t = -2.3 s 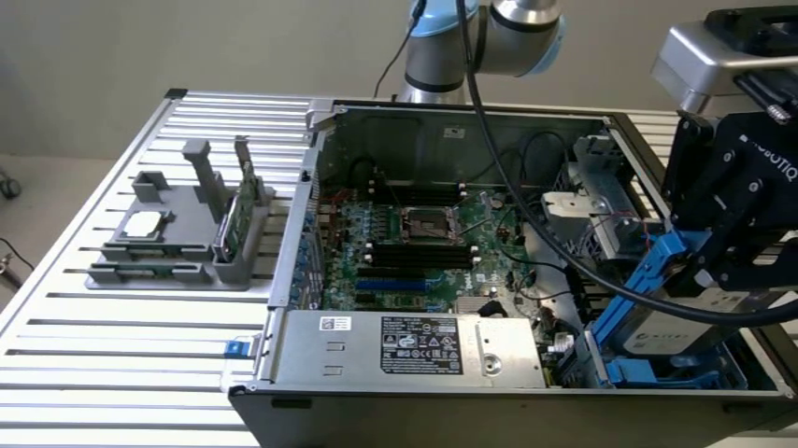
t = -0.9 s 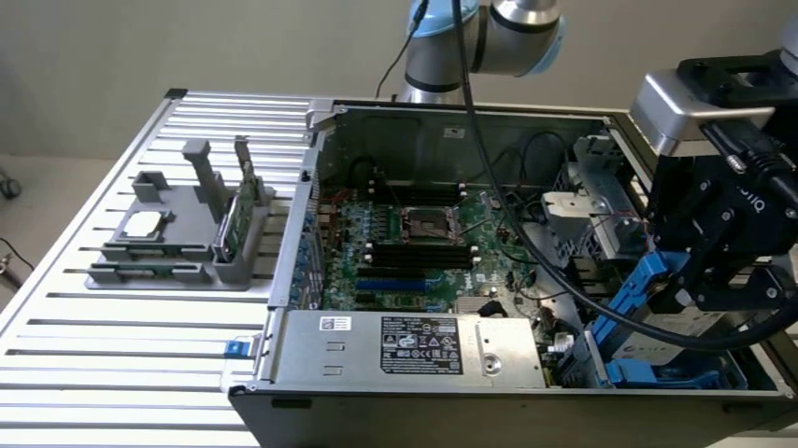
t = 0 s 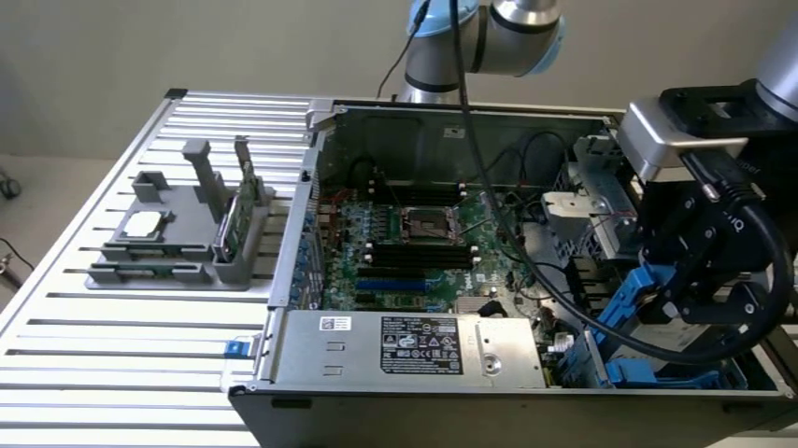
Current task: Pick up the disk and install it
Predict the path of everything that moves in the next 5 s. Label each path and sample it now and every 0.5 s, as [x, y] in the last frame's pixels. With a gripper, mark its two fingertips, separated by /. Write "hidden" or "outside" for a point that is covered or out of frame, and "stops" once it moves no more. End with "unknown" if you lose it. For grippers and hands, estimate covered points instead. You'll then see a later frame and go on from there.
hard disk in blue caddy: [652, 329] [647, 335] [642, 341] [637, 346] [634, 351] [632, 357] stops
gripper: [645, 301]/[658, 327] [640, 306]/[652, 332] [635, 311]/[647, 337] [630, 316]/[641, 342] [625, 320]/[637, 345] [623, 315]/[639, 349] [626, 314]/[641, 348] [640, 313]/[657, 346] [656, 316]/[670, 343] [659, 330]/[662, 335] [655, 337]/[655, 337]

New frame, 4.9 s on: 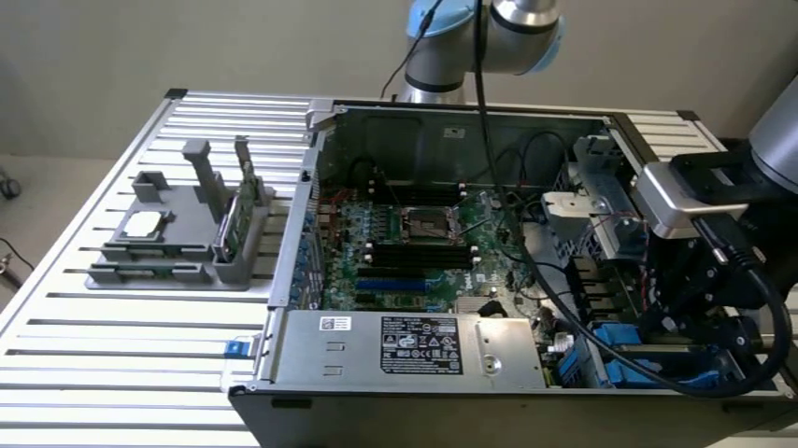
gripper: [656, 336]/[657, 336] [652, 340]/[652, 341] [652, 339]/[652, 339] [665, 327]/[665, 328] stops

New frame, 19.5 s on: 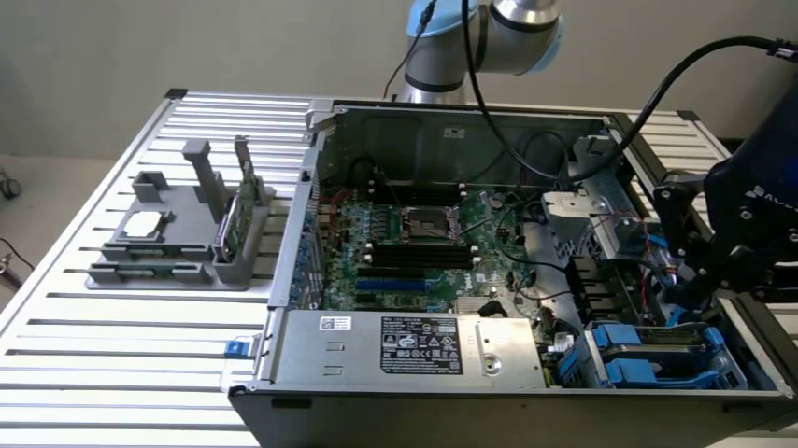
gripper: [692, 309]/[691, 309] [692, 309]/[691, 309] [697, 313]/[685, 305] [705, 318]/[678, 299] [709, 318]/[683, 299] [722, 317]/[696, 297] [740, 315]/[712, 295] [749, 316]/[722, 296] [745, 320]/[718, 300] [739, 326]/[713, 306] [734, 328]/[710, 308]

